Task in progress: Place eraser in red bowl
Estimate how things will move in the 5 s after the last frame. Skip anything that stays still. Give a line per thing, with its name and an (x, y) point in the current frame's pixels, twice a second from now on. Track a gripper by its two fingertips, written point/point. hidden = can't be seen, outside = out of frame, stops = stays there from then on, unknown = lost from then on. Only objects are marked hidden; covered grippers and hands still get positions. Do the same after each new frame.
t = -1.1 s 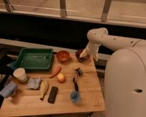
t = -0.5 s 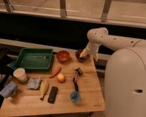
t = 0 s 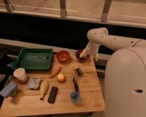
robot's right gripper: (82, 57)/(97, 60) (82, 57)/(97, 60) (82, 57)/(97, 60) (75, 64)/(89, 65) (67, 70)/(81, 70) (64, 74)/(78, 72) (60, 77)/(75, 75) (55, 85)/(69, 83) (51, 89)/(66, 87) (49, 92)/(62, 90) (54, 90)/(59, 90)

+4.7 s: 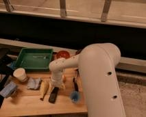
black eraser: (54, 95) (54, 95) (58, 85) (65, 70) (67, 66) (68, 61) (66, 56) (65, 51) (64, 49) (63, 50) (62, 52)
robot's right gripper: (51, 92)/(61, 90) (56, 90)/(57, 90) (60, 81)/(61, 80) (68, 66)/(69, 66) (71, 60)/(72, 60) (71, 54)/(72, 54) (69, 46)/(69, 46) (68, 46)/(69, 46) (67, 45)/(68, 45) (63, 47)/(70, 49) (60, 47)/(72, 50)

